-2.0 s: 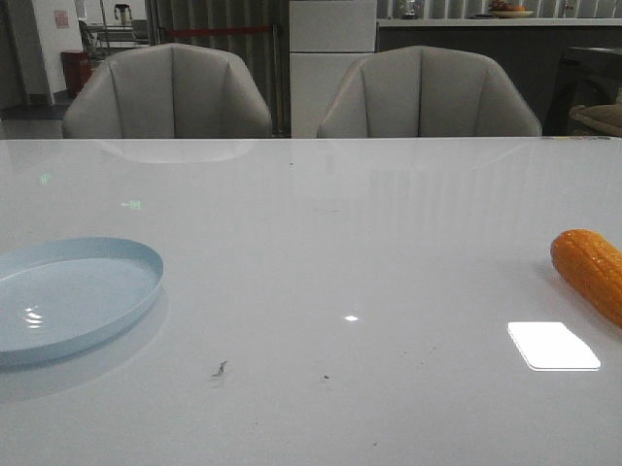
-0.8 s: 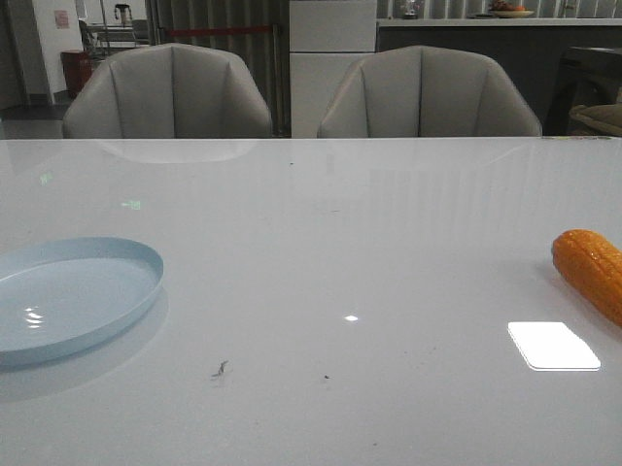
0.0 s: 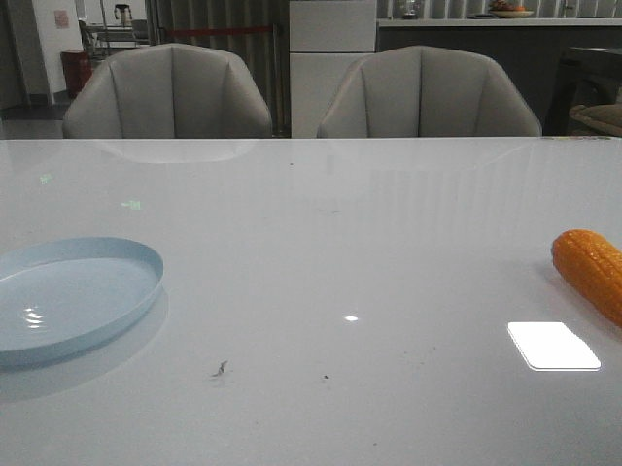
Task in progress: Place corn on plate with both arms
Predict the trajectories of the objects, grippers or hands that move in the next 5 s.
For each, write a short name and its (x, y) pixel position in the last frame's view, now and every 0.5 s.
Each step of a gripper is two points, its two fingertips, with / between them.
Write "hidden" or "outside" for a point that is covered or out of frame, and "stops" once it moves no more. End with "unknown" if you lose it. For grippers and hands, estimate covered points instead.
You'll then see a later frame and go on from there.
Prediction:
light blue plate: (43, 301) (43, 301) (43, 301) (43, 301) (43, 301) (43, 301) (57, 290) (146, 223) (265, 204) (311, 279) (314, 315)
robot's left gripper: outside outside outside outside outside outside outside (36, 205)/(49, 202) (180, 189)/(192, 185) (217, 295)/(229, 293) (211, 266)/(251, 260)

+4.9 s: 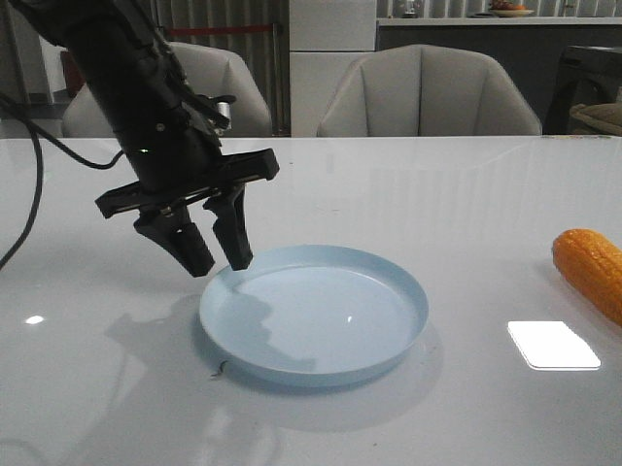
orange corn cob: (603, 279) (603, 279) (603, 279) (603, 279) (603, 279) (608, 278) (563, 230) (429, 194) (342, 252) (330, 290) (330, 290)
robot's left gripper: (212, 280)/(246, 275) (188, 128)/(221, 131) outside outside outside outside outside outside outside outside outside
robot's right gripper: outside outside outside (618, 163)/outside (584, 235)/outside (577, 282)/outside (563, 257)/(608, 253) (368, 166)/(401, 158) (281, 262)/(316, 248) (276, 275)/(319, 259) outside

